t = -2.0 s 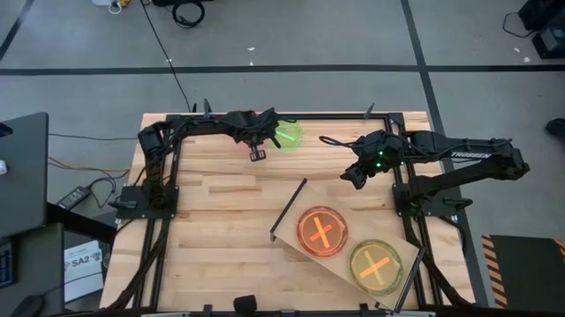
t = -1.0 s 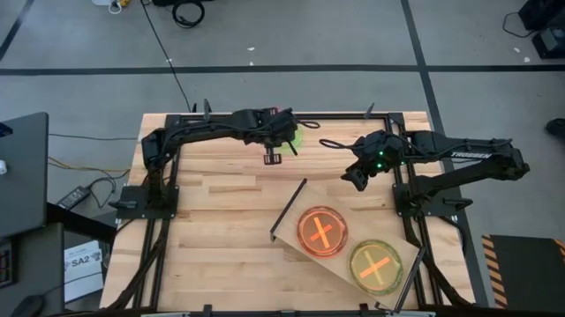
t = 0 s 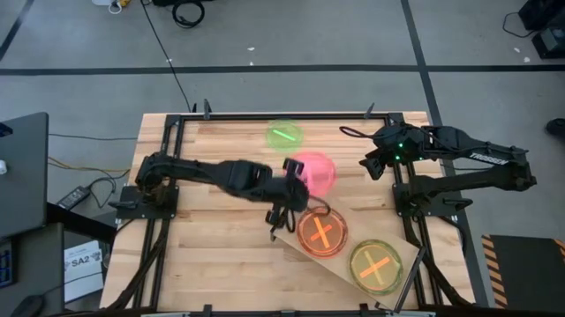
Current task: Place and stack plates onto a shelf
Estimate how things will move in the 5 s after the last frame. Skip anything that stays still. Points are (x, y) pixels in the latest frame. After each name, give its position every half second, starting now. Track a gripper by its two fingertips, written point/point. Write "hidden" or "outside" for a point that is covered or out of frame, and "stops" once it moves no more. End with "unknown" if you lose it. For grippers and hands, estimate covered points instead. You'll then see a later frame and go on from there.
translucent pink plate: (313, 173) (313, 213) (318, 234) (321, 233) stops
robot's left gripper: (301, 193)/(301, 193) (298, 235)/(298, 235) (301, 254)/(300, 255) (305, 252)/(305, 252) (307, 249)/(306, 250) (308, 247)/(305, 251) (311, 241)/(302, 254) (311, 241)/(302, 254) (313, 241)/(303, 254) (310, 220)/(301, 234) (288, 174)/(283, 189)

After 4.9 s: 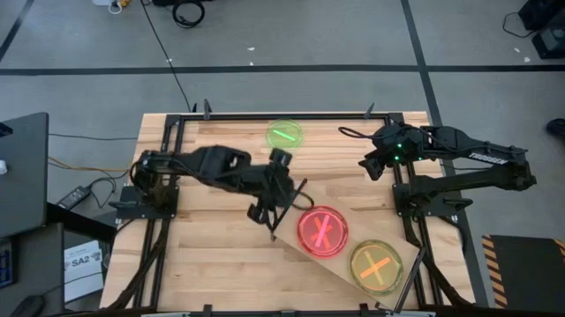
robot's left gripper: (292, 182)/(286, 197) (270, 144)/(268, 158) (257, 125)/(256, 137) (238, 144)/(237, 153) (241, 135)/(243, 144) (264, 133)/(265, 144) (274, 140)/(274, 149) (275, 141)/(275, 150) (273, 142)/(273, 149) (273, 144)/(273, 147) (273, 148)/(273, 149)
robot's right gripper: (359, 164)/(365, 158) (359, 164)/(365, 158) (358, 164)/(364, 158) (358, 163)/(364, 158) (357, 163)/(363, 157) (349, 157)/(355, 152) stops

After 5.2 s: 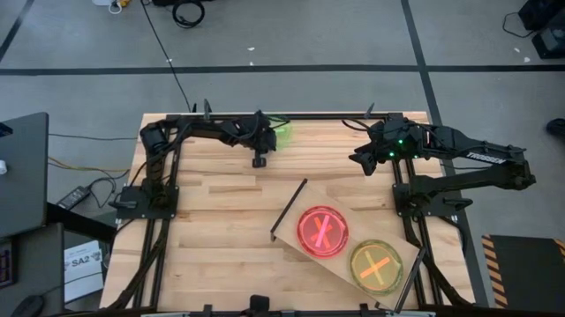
translucent green plate: (275, 133) (273, 132) (276, 130) (282, 132) (285, 138) (286, 139) (286, 139) (286, 138) (292, 138) (307, 138) (322, 138)
robot's left gripper: (272, 150)/(272, 151) (270, 147)/(270, 147) (275, 142)/(275, 142) (279, 151)/(279, 151) (280, 159)/(280, 160) (280, 160)/(280, 161) (280, 160)/(280, 161) (280, 159)/(280, 161) (281, 156)/(279, 164) (285, 166)/(283, 174) (279, 178)/(278, 186)
robot's right gripper: (349, 157)/(354, 151) (349, 157)/(354, 151) (338, 146)/(344, 142) (316, 134)/(323, 133) (303, 136)/(309, 135) (303, 137)/(308, 136) (304, 137)/(307, 136) (305, 136)/(306, 136) (306, 136)/(306, 136) (306, 135)/(306, 135) (328, 130)/(328, 130)

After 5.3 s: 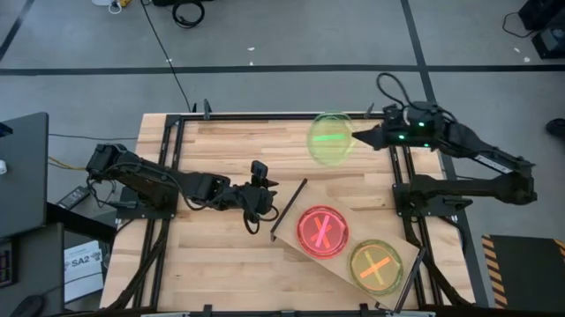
translucent green plate: (331, 138) (351, 187) (359, 219) (366, 252) (371, 270) (374, 268) stops
robot's right gripper: (350, 134)/(350, 134) (366, 174)/(366, 174) (368, 207)/(368, 207) (371, 235)/(371, 235) (377, 254)/(377, 254) (386, 244)/(386, 244) (388, 246)/(388, 245) (390, 248)/(390, 246) (390, 247)/(392, 243) (390, 248)/(392, 242) (387, 243)/(388, 238)

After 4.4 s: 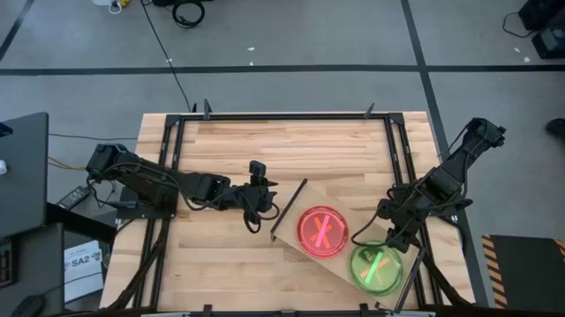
robot's left gripper: (278, 184)/(277, 192) (278, 183)/(277, 192) (285, 178)/(285, 187) (285, 170)/(285, 180) (233, 161)/(234, 172) (193, 160)/(193, 170) (206, 174)/(206, 183) (208, 167)/(209, 175) (214, 170)/(215, 179) stops
robot's right gripper: (390, 248)/(393, 243) (389, 246)/(391, 241) (371, 227)/(373, 223) (334, 193)/(334, 189) (350, 176)/(349, 172) (377, 169)/(376, 164) (392, 163)/(391, 158) (389, 166)/(388, 162) (389, 167)/(388, 163) (384, 174)/(382, 170) (373, 173)/(372, 168)

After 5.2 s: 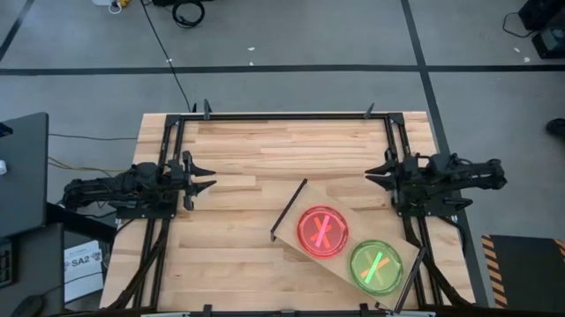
robot's right gripper: (366, 175)/(365, 171) (357, 178)/(357, 174) (353, 180)/(353, 176) (352, 171)/(353, 167) stops

